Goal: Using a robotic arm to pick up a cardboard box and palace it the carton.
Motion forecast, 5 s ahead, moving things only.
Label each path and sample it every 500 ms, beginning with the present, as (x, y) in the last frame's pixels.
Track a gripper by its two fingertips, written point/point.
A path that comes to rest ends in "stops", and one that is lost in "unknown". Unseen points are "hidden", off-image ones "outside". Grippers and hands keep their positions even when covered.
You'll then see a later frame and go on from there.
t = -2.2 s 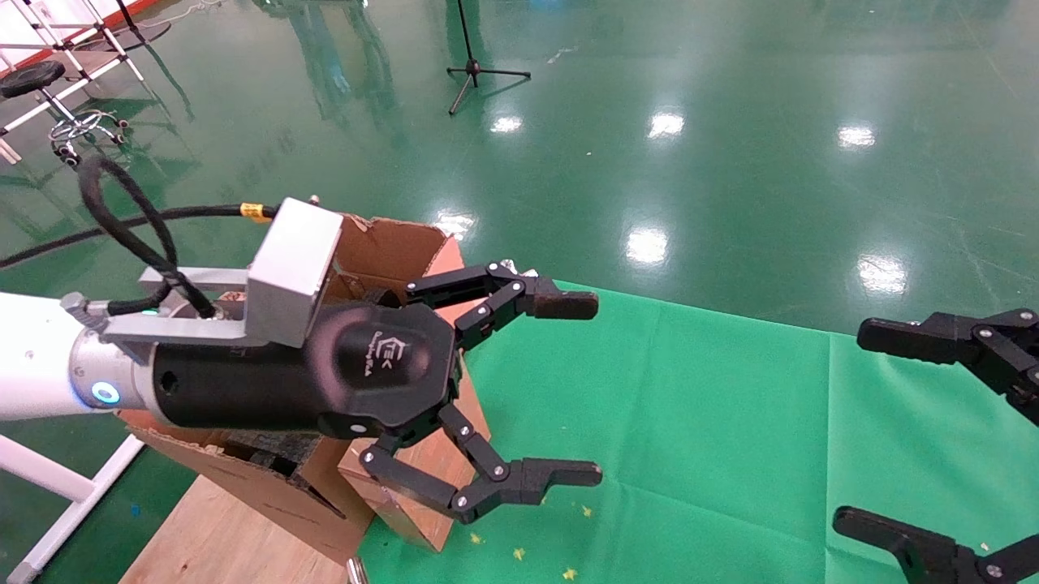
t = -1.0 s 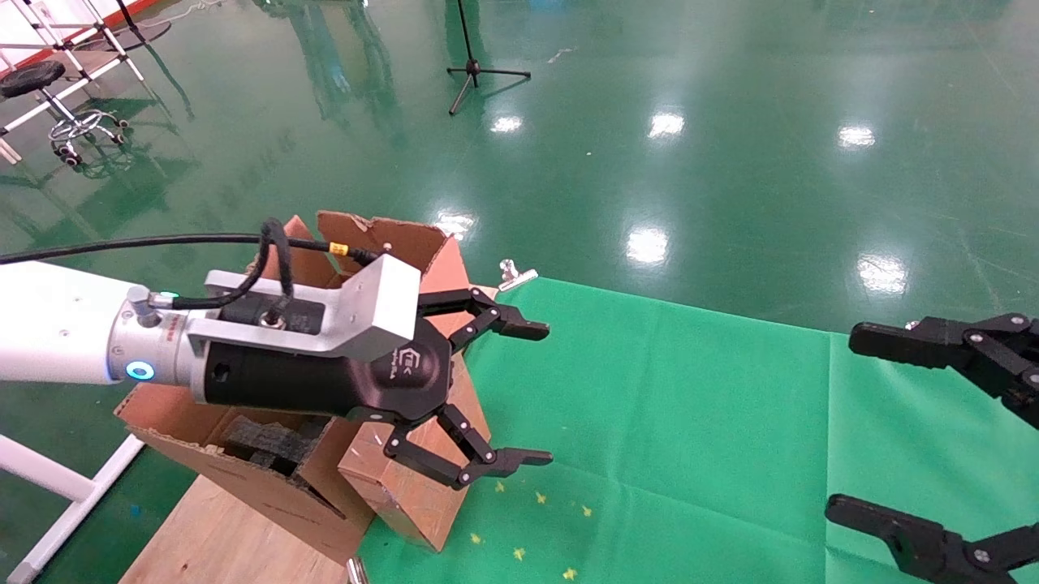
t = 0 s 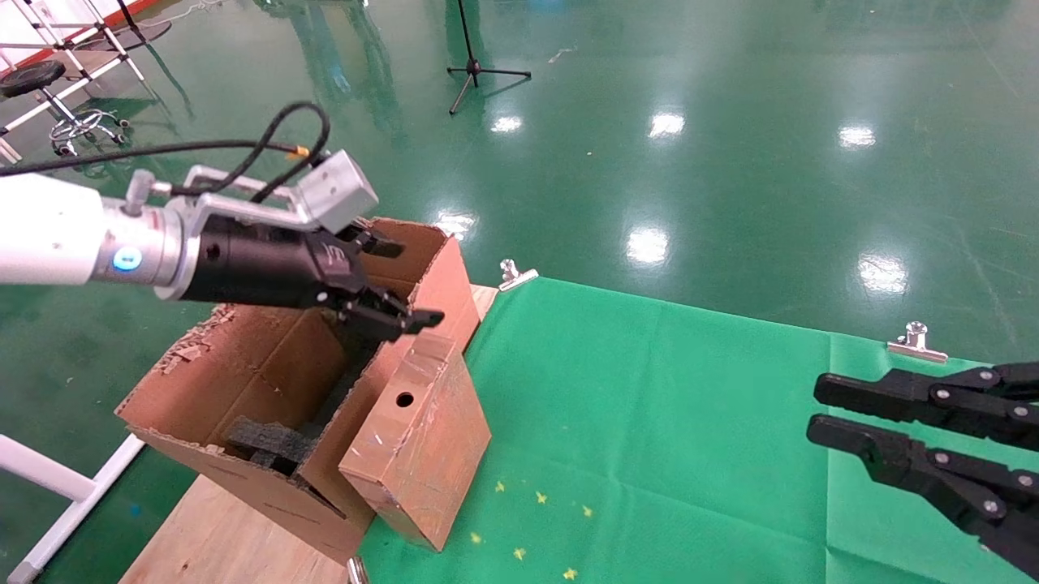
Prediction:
small flat cardboard box: (417, 441) (417, 441) (417, 441) (417, 441) (417, 441) (412, 440) (412, 367) (341, 206) (243, 256) (235, 323) (251, 331)
robot's left gripper: (451, 322)/(426, 262) (451, 346)/(413, 307) (452, 398)/(414, 358) (438, 414)/(404, 368) (434, 415)/(402, 368) (435, 410)/(408, 373) (430, 365)/(414, 344) (369, 178)/(358, 166) (236, 205)/(225, 195) (239, 270)/(228, 261) (254, 268)/(243, 261)
robot's right gripper: (970, 488)/(976, 435) (968, 465)/(969, 454) (968, 464)/(969, 455) (968, 464)/(969, 455) (969, 469)/(971, 450) (974, 500)/(981, 426) (996, 544)/(1006, 402) (1018, 574)/(1027, 390) stops

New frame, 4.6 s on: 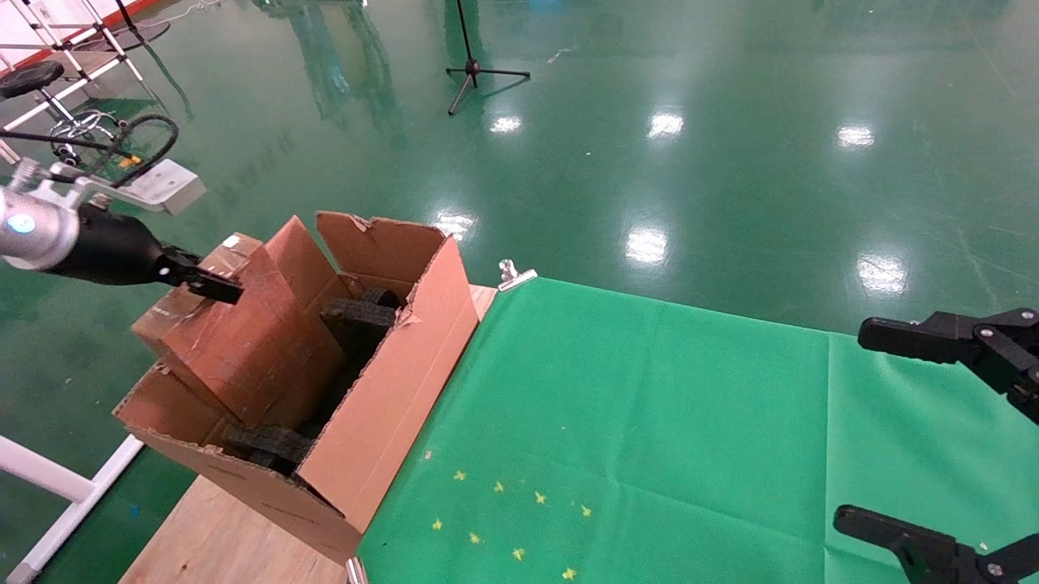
small flat cardboard box: (240, 334) (255, 329) (259, 332) (266, 359) (274, 375) (282, 377) (291, 376) (313, 401) stops
robot's left gripper: (243, 275)/(233, 267) (256, 261)/(245, 253) (258, 267)/(247, 260) (265, 315)/(255, 308) (279, 342)/(270, 336) (280, 348)/(271, 342) (284, 351)/(266, 339) (319, 300)/(287, 276) (336, 267)/(300, 236) (378, 262)/(343, 228) (453, 262)/(423, 220)

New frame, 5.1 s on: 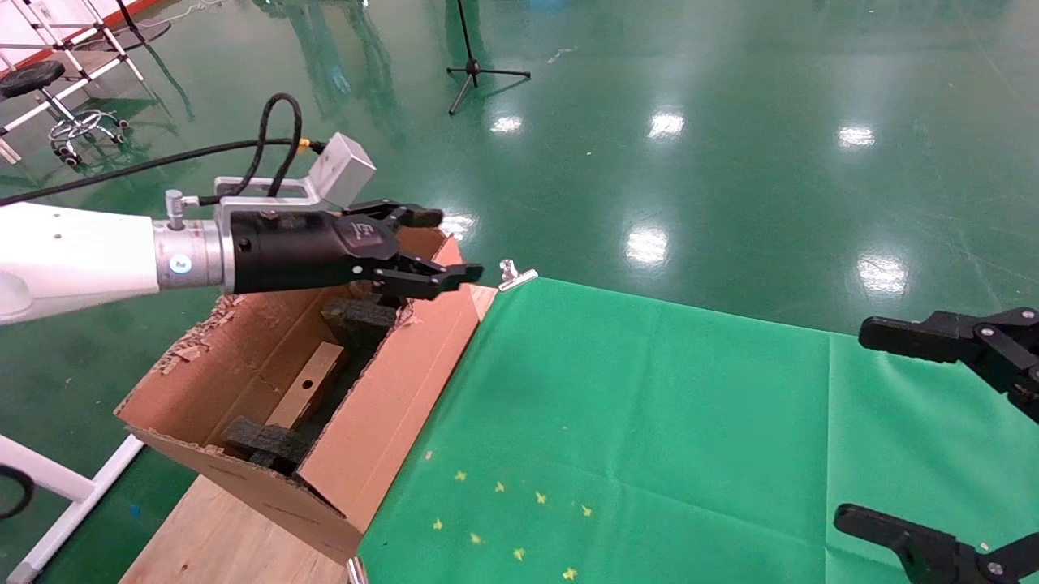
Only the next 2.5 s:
robot's left gripper: (469, 265)/(440, 220) (543, 310)/(522, 238) (588, 428)/(583, 302) (593, 489)/(597, 335) (592, 469)/(593, 324) (592, 463)/(592, 321)

